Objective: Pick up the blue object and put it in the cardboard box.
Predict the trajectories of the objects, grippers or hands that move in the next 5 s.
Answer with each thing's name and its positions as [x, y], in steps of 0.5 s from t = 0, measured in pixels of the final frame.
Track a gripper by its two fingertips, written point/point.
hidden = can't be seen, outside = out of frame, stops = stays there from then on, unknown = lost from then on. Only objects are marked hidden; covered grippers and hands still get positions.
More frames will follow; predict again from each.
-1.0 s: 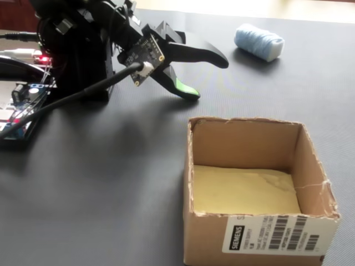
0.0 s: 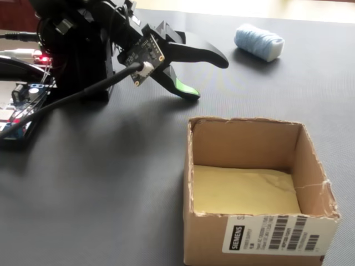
blue yarn spool: [259, 42] [259, 42] [259, 42] [259, 42] [259, 42] [259, 42] [259, 42] [259, 42] [259, 42] [260, 42] [267, 41]
black robot gripper: [198, 97]/[226, 65] [198, 97]/[226, 65] [198, 97]/[226, 65] [198, 97]/[226, 65] [198, 97]/[226, 65] [196, 87]/[222, 54] [195, 78]/[217, 42] [196, 66]/[217, 30] [211, 49]/[234, 15] [235, 56]/[262, 28] [250, 58]/[277, 33]

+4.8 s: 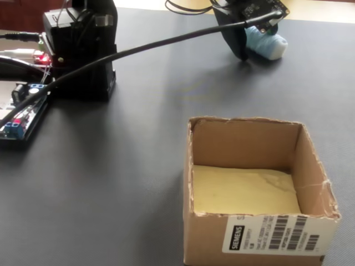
blue yarn spool: [265, 42] [271, 40] [267, 45] [270, 25] [298, 25] [271, 78] [263, 168] [248, 205] [245, 208] stops
black robot gripper: [245, 59]/[273, 33] [258, 57]/[281, 33] [256, 59]/[276, 38] [263, 38]/[282, 14] [287, 42]/[311, 12] [249, 94]/[270, 84] [245, 110]/[259, 100] [240, 109]/[258, 89] [224, 105]/[248, 80] [207, 100]/[235, 71] [201, 101]/[229, 71]

